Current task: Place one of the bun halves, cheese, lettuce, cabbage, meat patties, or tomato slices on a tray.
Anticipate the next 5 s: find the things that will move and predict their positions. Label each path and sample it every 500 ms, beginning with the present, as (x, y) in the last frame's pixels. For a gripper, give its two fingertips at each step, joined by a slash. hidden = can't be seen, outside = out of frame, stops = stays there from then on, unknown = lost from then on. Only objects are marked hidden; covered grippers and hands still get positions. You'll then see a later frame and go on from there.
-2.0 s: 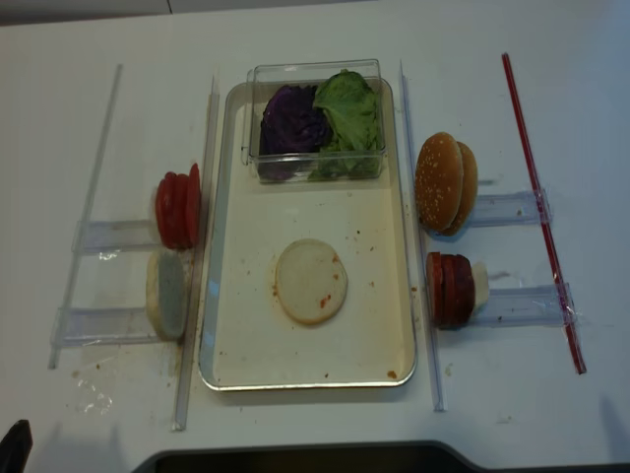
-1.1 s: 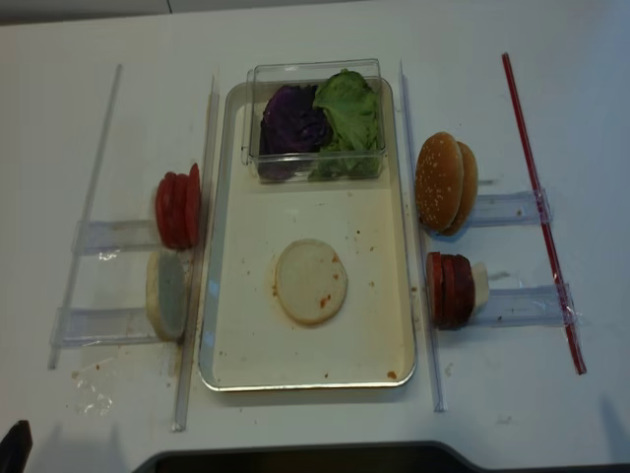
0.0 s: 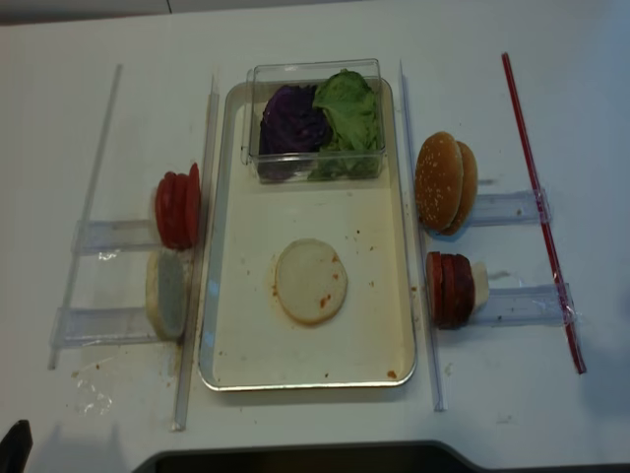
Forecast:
right gripper: outside (554, 264)/(552, 236) (557, 241)/(555, 212) (554, 182)/(574, 161) (544, 113)/(603, 106) (508, 68)/(589, 64) (425, 66)/(498, 46) (386, 56)/(446, 38) (350, 53)/(398, 38) (316, 87)/(359, 71) (320, 101)/(357, 83)

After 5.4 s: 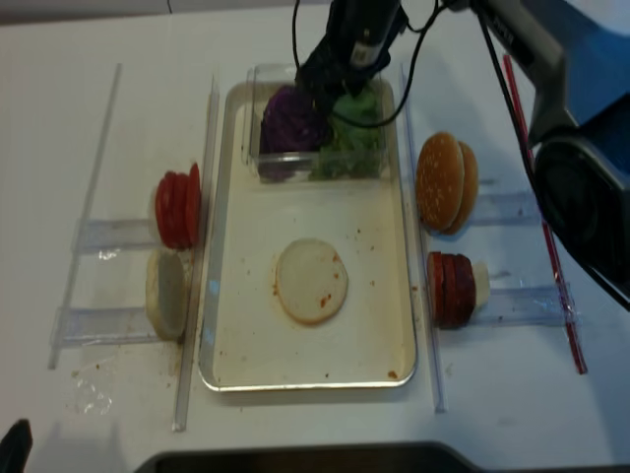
green lettuce leaf: (348, 110) (349, 113) (350, 115) (350, 117) (350, 117) (348, 109) (342, 91) (336, 70) (331, 100) (327, 170) (324, 239)
right gripper: (323, 112)/(355, 95) (327, 119)/(358, 103) (330, 125)/(361, 111) (334, 128)/(360, 117) (341, 127)/(353, 121) (344, 104)/(350, 101) (335, 78)/(343, 76) (325, 53)/(334, 52) (318, 82)/(327, 81) (312, 152)/(321, 151) (306, 223)/(315, 222)

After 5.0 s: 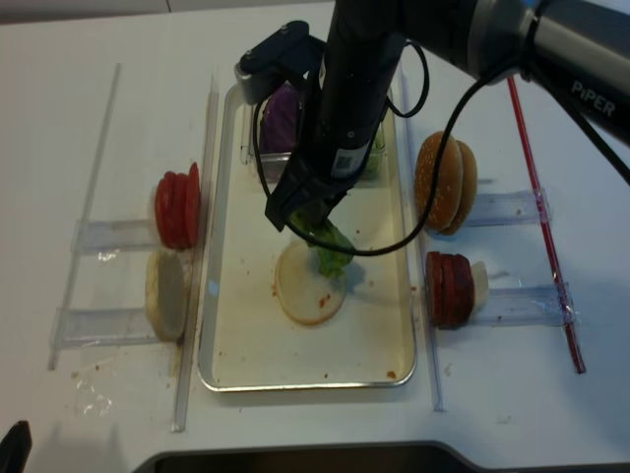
green lettuce leaf: (324, 239) (326, 243) (325, 252) (313, 274) (307, 285) stops
right gripper: (306, 223)/(315, 222) (311, 227)/(319, 226) (312, 236)/(321, 234) (302, 260)/(311, 256) (297, 274)/(314, 264) (297, 278)/(329, 257) (294, 239)/(332, 203) (351, 155)/(394, 130) (428, 95)/(476, 80) (497, 68)/(548, 60) (526, 69)/(577, 62)

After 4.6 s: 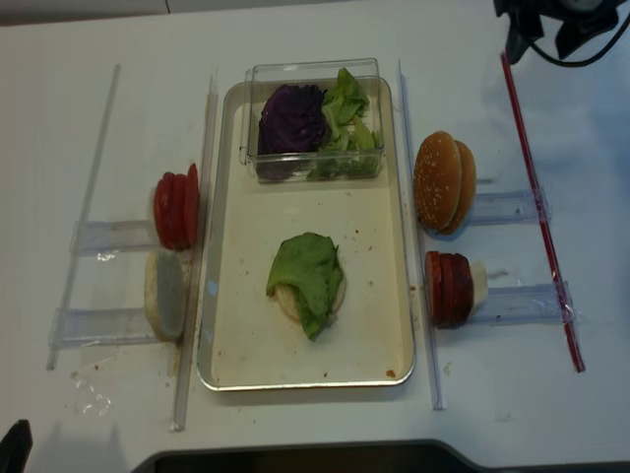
right gripper: (511, 63)/(562, 57) (530, 71)/(581, 64) (577, 124)/(628, 118) outside outside outside outside outside outside outside outside

